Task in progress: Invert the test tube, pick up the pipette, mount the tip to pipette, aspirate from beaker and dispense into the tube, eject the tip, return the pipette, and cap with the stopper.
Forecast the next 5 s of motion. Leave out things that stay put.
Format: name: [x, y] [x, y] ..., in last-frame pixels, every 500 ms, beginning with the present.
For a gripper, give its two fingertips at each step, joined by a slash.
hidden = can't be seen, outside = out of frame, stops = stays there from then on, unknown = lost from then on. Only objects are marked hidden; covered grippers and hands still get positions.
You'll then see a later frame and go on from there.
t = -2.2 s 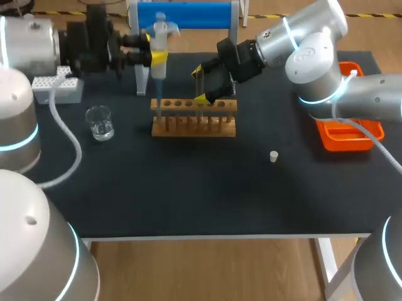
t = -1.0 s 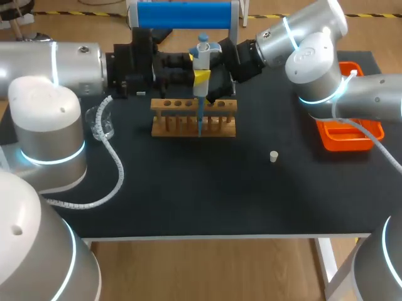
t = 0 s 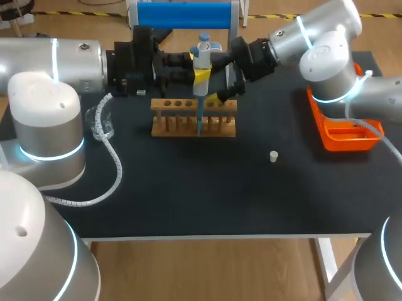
robot's right gripper: [205, 100]/[201, 77] [227, 99]/[223, 74] [238, 100]/[232, 70] [237, 101]/[231, 70] [232, 99]/[225, 69] [219, 95]/[212, 67] [208, 98]/[204, 71] [198, 93]/[196, 67] [192, 90]/[191, 67] [189, 89]/[188, 69] [187, 83]/[187, 75]

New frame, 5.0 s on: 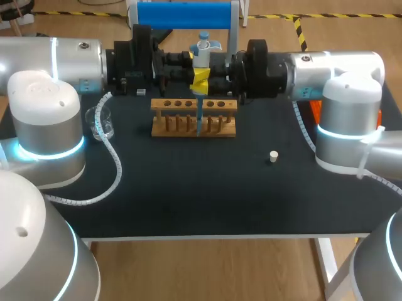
white and blue pipette: [202, 69] [203, 68] [235, 66] [286, 65] [311, 62] [323, 59] [354, 57] [385, 56] [393, 55] [386, 54] [383, 55]
translucent blue pipette tip: [199, 127] [199, 129] [227, 127] [270, 127] [290, 125] [300, 121] [329, 116] [357, 111] [362, 107] [356, 105] [355, 106]
robot's left gripper: [207, 62]/[209, 70] [207, 60]/[211, 73] [205, 53]/[213, 80] stops
robot's right gripper: [187, 83]/[187, 75] [188, 83]/[187, 75] [219, 81]/[218, 73] [279, 81]/[275, 74] [292, 80]/[288, 73] [311, 73]/[307, 66] [355, 71]/[350, 63] [385, 67]/[381, 60] [386, 62]/[382, 55] [374, 65]/[370, 58] [372, 66]/[367, 60]

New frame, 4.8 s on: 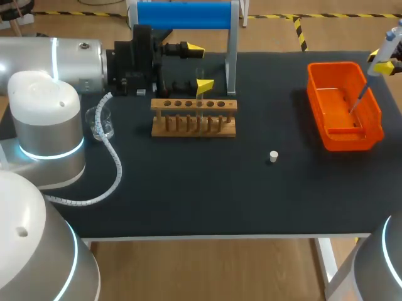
robot's left gripper: [205, 53]/[213, 80] [205, 53]/[213, 80] [205, 53]/[213, 80] [205, 53]/[213, 80] [221, 46]/[228, 75] [277, 27]/[292, 52] [321, 31]/[335, 48] [335, 40]/[336, 41] [348, 33]/[348, 33] [371, 29]/[371, 29] [389, 25]/[389, 25]

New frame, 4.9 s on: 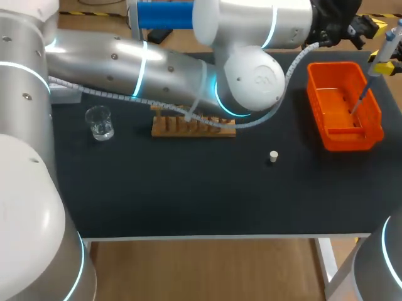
translucent blue pipette tip: [356, 107] [356, 107] [356, 107] [356, 107] [356, 108] [358, 109] [358, 113] [354, 122] [350, 132] stops
robot's left gripper: [387, 25]/[387, 25] [395, 24]/[395, 24] [398, 25]/[398, 25] [398, 26]/[398, 26] [396, 29]/[396, 29] [393, 32]/[393, 32] [391, 35]/[391, 35] [390, 35]/[390, 35] [391, 3]/[399, 13] outside/[385, 3] [333, 1]/[340, 23]

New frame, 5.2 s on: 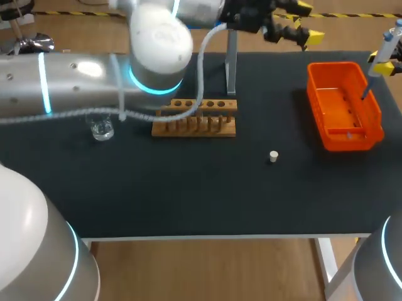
white and blue pipette: [383, 55] [383, 55] [383, 55] [383, 55] [383, 55] [381, 53] [345, 51] [292, 50] [275, 50] [278, 58] [271, 65]
robot's left gripper: [314, 11]/[324, 34] [269, 42]/[284, 64] [247, 48]/[262, 71] [242, 48]/[257, 71] [242, 48]/[256, 71] [241, 48]/[256, 71] [241, 48]/[255, 71] [241, 48]/[255, 71] [241, 49]/[255, 71] [239, 51]/[255, 76] [240, 52]/[256, 76]
robot's right gripper: [372, 67]/[368, 60] [372, 67]/[368, 60] [372, 67]/[368, 60] [372, 67]/[368, 60] [372, 67]/[368, 60] [369, 64]/[365, 58] [334, 63]/[329, 57] [282, 65]/[277, 59] [264, 65]/[260, 59] [265, 74]/[261, 67] [259, 80]/[256, 73]

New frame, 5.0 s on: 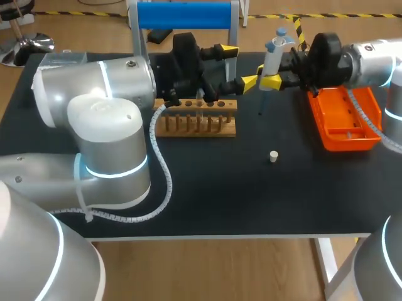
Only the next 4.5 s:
white and blue pipette: [271, 65] [261, 65] [253, 64] [244, 64] [239, 64] [240, 66] [240, 68] stops
robot's left gripper: [240, 52]/[256, 76] [240, 51]/[257, 76] [240, 51]/[257, 76] [240, 51]/[257, 76] [240, 51]/[257, 75] [241, 52]/[257, 75] [245, 56]/[250, 64] [246, 58]/[250, 64] stops
robot's right gripper: [259, 80]/[256, 73] [248, 80]/[245, 73] [234, 80]/[231, 73] [229, 79]/[226, 71] [227, 78]/[224, 71] [225, 78]/[222, 71] [226, 81]/[223, 74] [228, 83]/[223, 70] [269, 87]/[253, 61] [290, 63]/[284, 41]

